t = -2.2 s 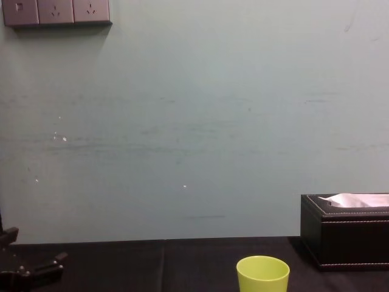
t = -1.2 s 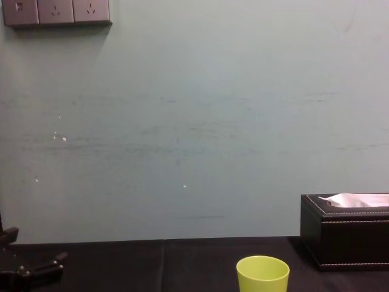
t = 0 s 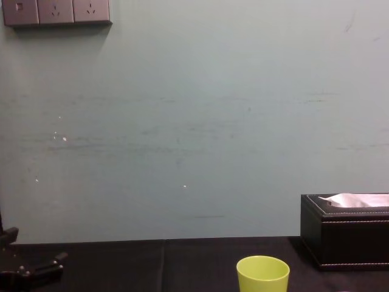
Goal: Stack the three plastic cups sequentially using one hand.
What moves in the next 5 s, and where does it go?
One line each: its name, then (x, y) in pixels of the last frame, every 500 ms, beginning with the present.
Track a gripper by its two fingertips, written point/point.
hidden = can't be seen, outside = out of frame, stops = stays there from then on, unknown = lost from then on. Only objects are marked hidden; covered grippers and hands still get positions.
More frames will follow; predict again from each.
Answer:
purple plastic cup: hidden hidden (321, 246) (286, 227) (264, 219) (261, 222) (261, 229) (260, 235) (261, 242) (262, 259) (263, 276)
right gripper: outside outside (298, 249)/(331, 229) (263, 229)/(294, 212) (242, 222)/(272, 207) (240, 225)/(269, 210) (240, 232)/(270, 216) (239, 237)/(268, 221) (239, 241)/(269, 225) (238, 240)/(272, 222) (237, 239)/(275, 220)

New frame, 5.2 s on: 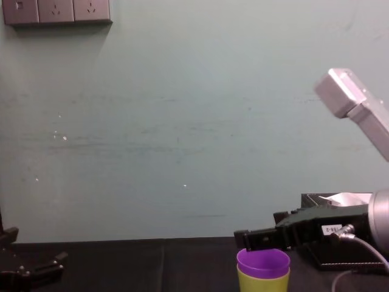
right gripper: (236, 239)/(277, 219) (266, 266)/(302, 236) (284, 283)/(318, 246) outside outside outside outside outside outside outside outside

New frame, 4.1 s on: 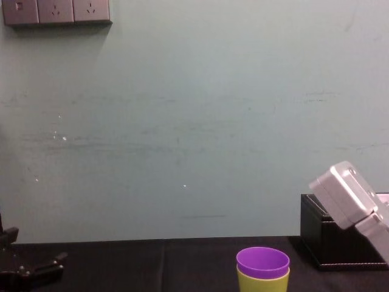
blue plastic cup: hidden hidden hidden hidden hidden hidden (230, 284) (230, 241) (248, 201) (253, 209) (258, 217)
right gripper: outside outside outside outside outside outside outside (206, 246)/(238, 226) (224, 201)/(255, 187) (230, 209)/(261, 195) (236, 218)/(267, 203)

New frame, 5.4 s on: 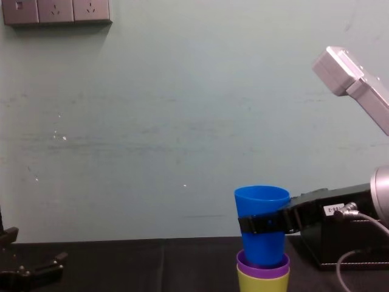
blue plastic cup: (263, 224) (263, 232) (263, 267) (263, 275) stops
right gripper: (241, 224)/(271, 209) (241, 234)/(271, 218) (239, 235)/(274, 217) (238, 229)/(276, 210) (273, 209)/(318, 194) (329, 251)/(383, 237) (328, 262)/(381, 248) (327, 260)/(380, 245) stops

